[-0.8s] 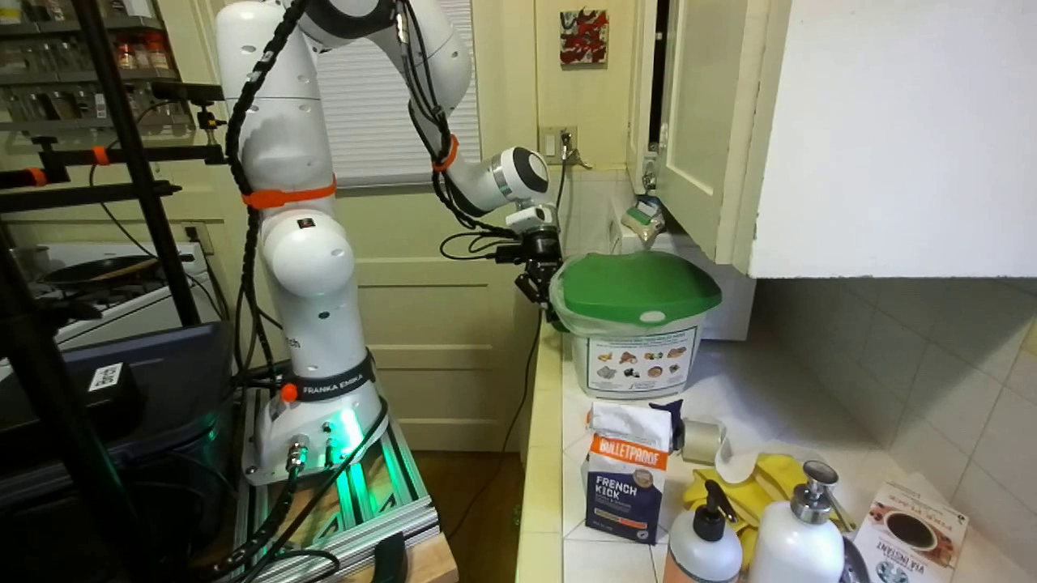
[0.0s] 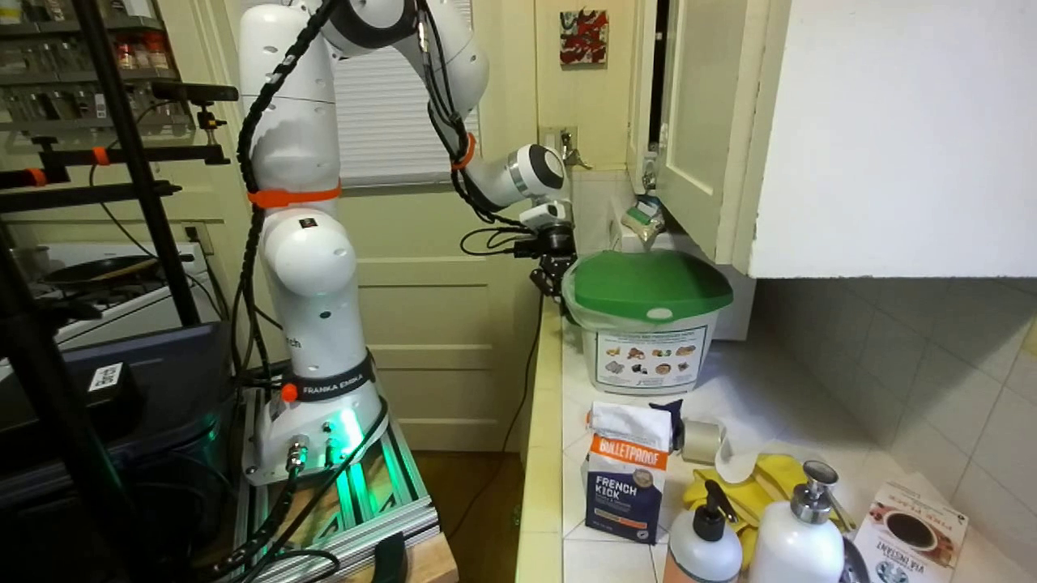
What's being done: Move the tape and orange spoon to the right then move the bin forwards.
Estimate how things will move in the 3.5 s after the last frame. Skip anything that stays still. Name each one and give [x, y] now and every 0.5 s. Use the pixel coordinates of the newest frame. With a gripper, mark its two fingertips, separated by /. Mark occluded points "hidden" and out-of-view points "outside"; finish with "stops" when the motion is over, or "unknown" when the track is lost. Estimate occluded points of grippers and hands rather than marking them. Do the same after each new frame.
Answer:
gripper: [567, 315]/[571, 315] [555, 312]/[576, 309] [546, 305]/[585, 301] [555, 296]/[591, 289] [564, 278]/[595, 267] [572, 257]/[595, 244] [573, 243]/[585, 232] [572, 228]/[580, 223]

